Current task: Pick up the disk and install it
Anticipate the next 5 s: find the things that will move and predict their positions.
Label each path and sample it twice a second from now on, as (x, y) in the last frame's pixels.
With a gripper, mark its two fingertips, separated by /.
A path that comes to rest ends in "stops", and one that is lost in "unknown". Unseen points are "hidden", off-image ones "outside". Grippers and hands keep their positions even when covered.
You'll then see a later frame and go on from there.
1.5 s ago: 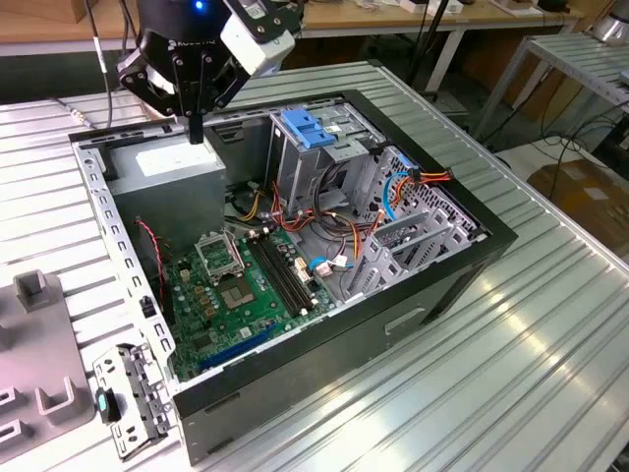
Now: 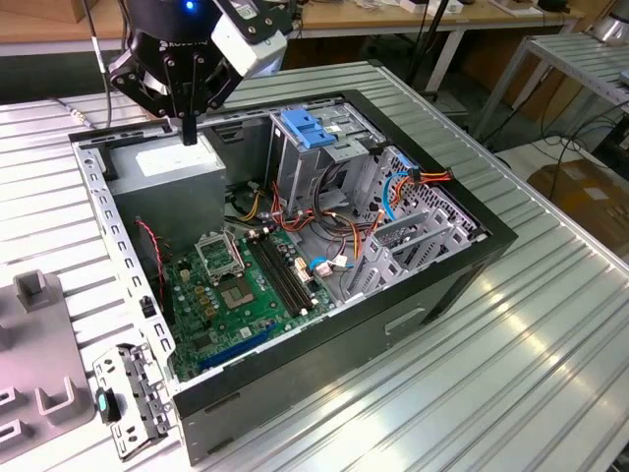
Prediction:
gripper: (187, 142)/(186, 142) (184, 143)/(183, 143) (180, 143)/(179, 144) (176, 144)/(175, 144) (172, 145)/(172, 145) (169, 146)/(169, 146) (165, 147)/(165, 147) (161, 147)/(161, 147) (158, 148)/(157, 148) (152, 149)/(152, 149) (148, 150)/(147, 150)

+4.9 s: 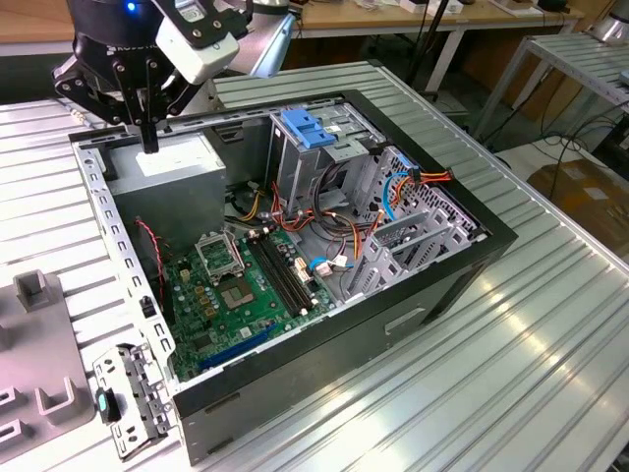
gripper: (149, 150)/(149, 150) (143, 151)/(142, 151) (137, 153)/(136, 153) (131, 154)/(130, 154) (126, 155)/(125, 155) (121, 156)/(120, 156) (115, 157)/(114, 157) (110, 158)/(110, 158) (105, 159)/(105, 159) (101, 160)/(100, 160) (96, 161)/(95, 162)

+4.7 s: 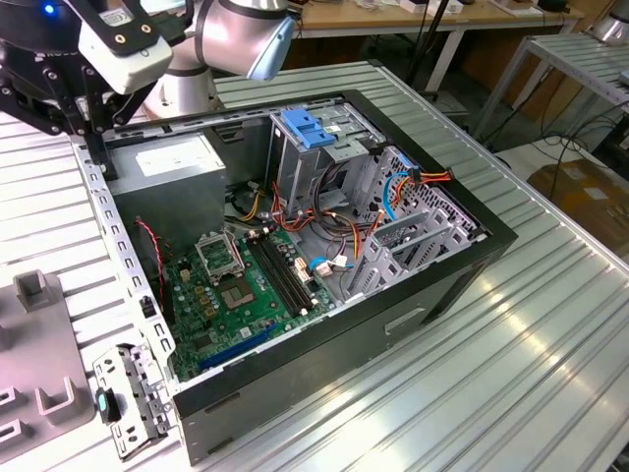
gripper: (99, 161)/(98, 161) (94, 162)/(93, 162) (90, 163)/(89, 163) (82, 165)/(81, 165) (78, 166)/(77, 166) (73, 167)/(73, 167) (67, 168)/(66, 168) (61, 169)/(61, 169) (56, 171)/(55, 171) (51, 172)/(50, 172) (43, 173)/(43, 173)

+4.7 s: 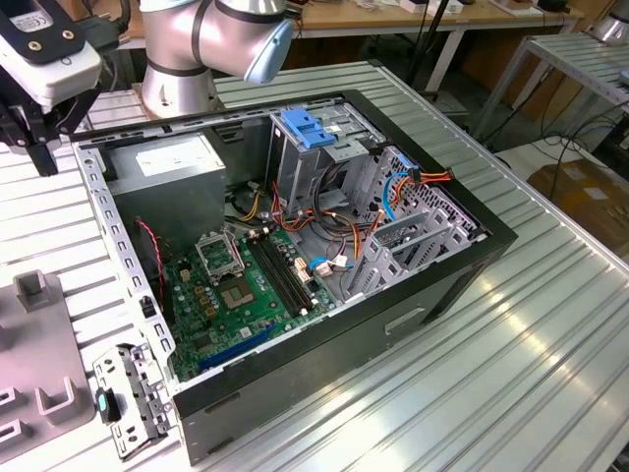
gripper: (47, 173)/(46, 173) (41, 174)/(40, 174) (31, 174)/(30, 174) (21, 170)/(20, 170) (2, 169)/(1, 169) outside outside outside outside outside outside

